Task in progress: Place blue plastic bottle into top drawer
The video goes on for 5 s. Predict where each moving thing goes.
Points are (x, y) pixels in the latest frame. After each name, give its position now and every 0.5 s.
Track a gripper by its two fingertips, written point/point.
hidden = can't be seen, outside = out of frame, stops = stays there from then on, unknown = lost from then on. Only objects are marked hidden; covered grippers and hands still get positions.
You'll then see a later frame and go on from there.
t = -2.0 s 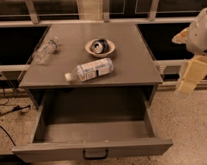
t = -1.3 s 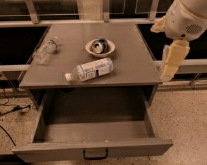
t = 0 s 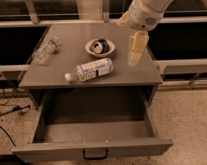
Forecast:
robot gripper: (117, 24)/(132, 65) (110, 30)/(123, 63) (102, 33)/(115, 62) (95, 36)/(110, 64) (92, 44)/(107, 70) (90, 50)/(105, 75) (87, 51)/(102, 75) (85, 52)/(99, 76) (85, 55)/(99, 78) (86, 60)/(101, 82) (88, 64)/(99, 82)

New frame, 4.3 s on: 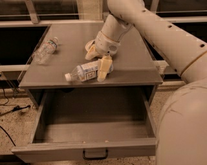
blue-labeled plastic bottle: (92, 70) (91, 70) (91, 72) (92, 71) (93, 69) (96, 66) (100, 74) (97, 90) (96, 96) (96, 103) (96, 109)
robot gripper: (86, 58)/(101, 80) (87, 63)/(100, 83) (89, 65)/(97, 80) (89, 64)/(98, 79) (90, 62)/(99, 76) (94, 60)/(103, 75) (99, 66)/(106, 84) (96, 83)/(101, 101) (96, 89)/(100, 107) (96, 95)/(100, 114) (96, 102)/(100, 121)

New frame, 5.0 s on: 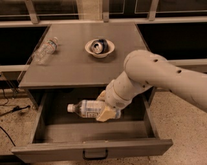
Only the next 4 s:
blue-labeled plastic bottle: (96, 109) (95, 114) (94, 119) (93, 123) (93, 123) (94, 124) (94, 124) (94, 124) (95, 126)
robot gripper: (96, 102)/(100, 121) (95, 106)/(99, 125) (94, 112)/(97, 129) (93, 116)/(96, 132) (93, 116)/(97, 132) (94, 117)/(98, 133) (94, 117)/(98, 133) (95, 114)/(99, 135) (97, 105)/(104, 141)

